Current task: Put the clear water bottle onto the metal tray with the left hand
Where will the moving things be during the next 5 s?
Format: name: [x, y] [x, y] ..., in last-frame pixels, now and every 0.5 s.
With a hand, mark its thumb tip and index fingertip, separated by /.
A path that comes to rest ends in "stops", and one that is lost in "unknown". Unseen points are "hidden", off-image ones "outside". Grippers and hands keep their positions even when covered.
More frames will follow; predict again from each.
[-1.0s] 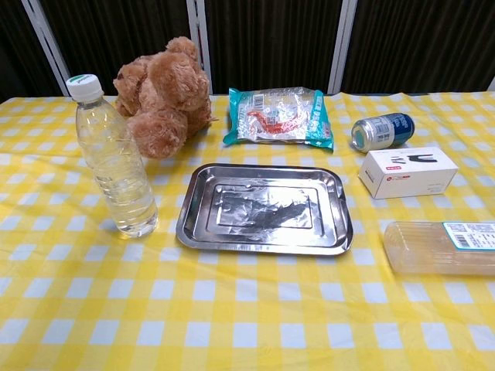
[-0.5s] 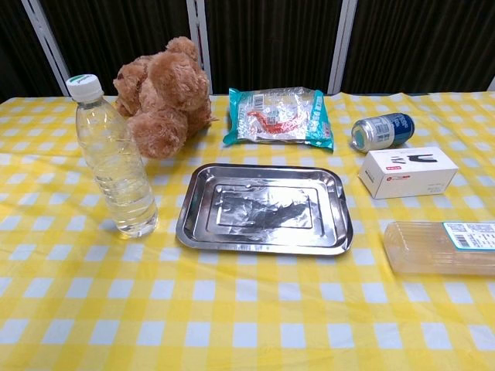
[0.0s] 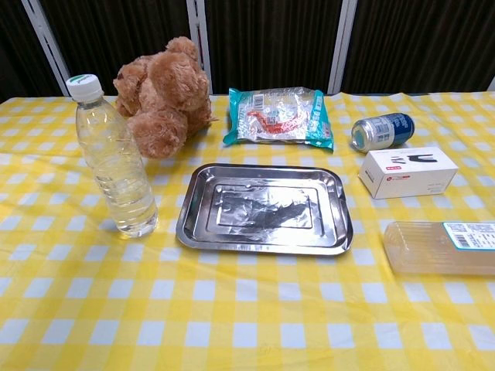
clear water bottle: [115, 161] [115, 161] [115, 161] [115, 161] [106, 149] [123, 76] [98, 39] [92, 84] [111, 52] [105, 9] [71, 85]
left robot hand: outside [1, 185]/[33, 128] [80, 197]/[96, 141] [121, 193]/[131, 145] [123, 178]/[129, 146] [143, 95]/[151, 66] [115, 49]/[126, 18] [110, 105]/[121, 76] [128, 80]/[141, 52] outside [98, 116]/[111, 94]

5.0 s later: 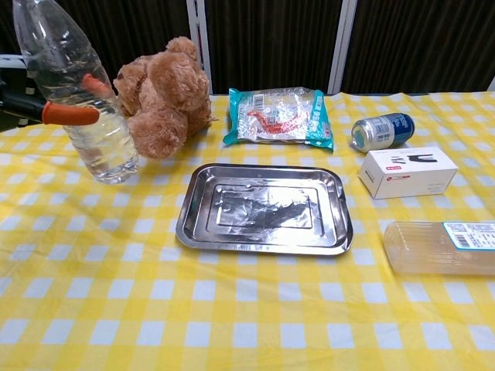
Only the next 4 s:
clear water bottle: [71, 85] [183, 84] [201, 83] [43, 68] [122, 93] [221, 118] [255, 140] [259, 152] [254, 155]
left robot hand: [98, 116]/[111, 94] [204, 106]/[207, 82] [221, 101]/[221, 79] [52, 79]/[61, 56] [136, 116]/[142, 89] [239, 151]/[238, 124] [271, 169]/[264, 145] [275, 185]/[267, 149] [271, 197]/[262, 145]

